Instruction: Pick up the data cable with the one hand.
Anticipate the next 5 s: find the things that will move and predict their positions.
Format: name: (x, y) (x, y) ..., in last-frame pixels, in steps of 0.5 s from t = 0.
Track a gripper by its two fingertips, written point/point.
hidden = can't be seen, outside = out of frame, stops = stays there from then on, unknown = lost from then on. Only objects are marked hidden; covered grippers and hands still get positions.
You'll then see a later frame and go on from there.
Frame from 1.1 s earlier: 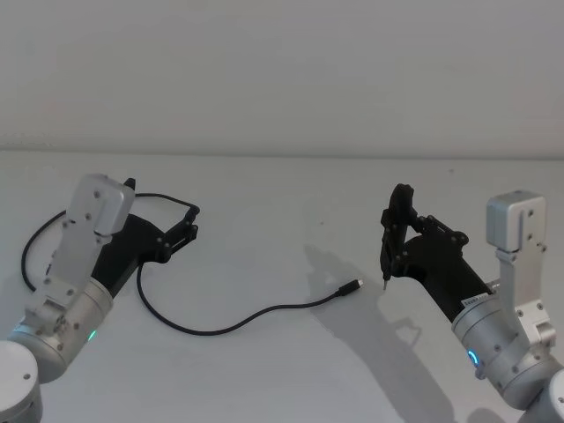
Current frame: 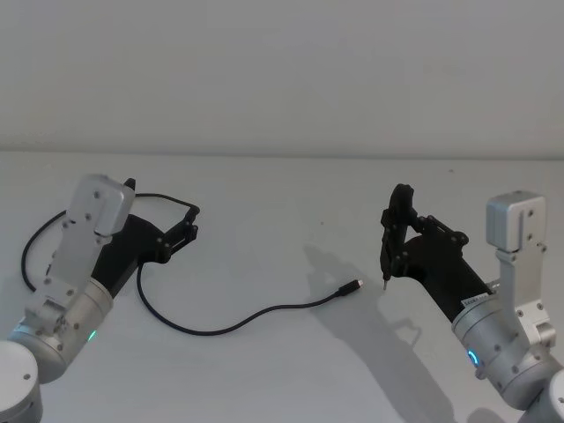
left gripper: (131, 180)/(196, 208) (147, 183)/(207, 214) (183, 189)/(234, 228) (211, 209)/(250, 256) (220, 234)/(250, 281) (230, 242)/(260, 289) (239, 252)/(268, 298) (246, 263)/(275, 309) (249, 269)/(279, 314) (252, 273)/(282, 315) (258, 276)/(278, 305)

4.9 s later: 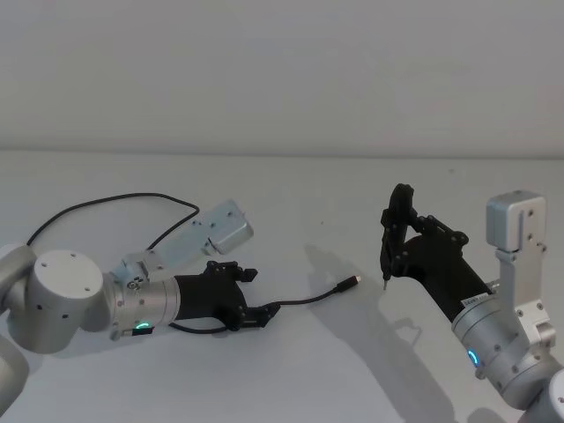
black data cable: (162, 267) (159, 263) (157, 261) (161, 255) (169, 251) (176, 248) stops
black test pen: (394, 232) (394, 232) (394, 232) (395, 208) (402, 176) (410, 146) (419, 130) (416, 130) (413, 133) (410, 136) (409, 138)
left gripper: (256, 274)/(279, 307) (262, 283)/(271, 297) (263, 287)/(266, 293) (271, 270)/(274, 276) (280, 254)/(283, 261) (288, 241)/(290, 249) (289, 238)/(293, 245) stops
right gripper: (391, 210)/(405, 205) (391, 210)/(405, 205) (391, 210)/(405, 205) (392, 186)/(408, 182) (398, 155)/(415, 150) (406, 125)/(424, 120) (414, 108)/(433, 103) (411, 108)/(430, 102) (409, 111)/(427, 106) (406, 114)/(424, 109) (404, 116)/(423, 111)

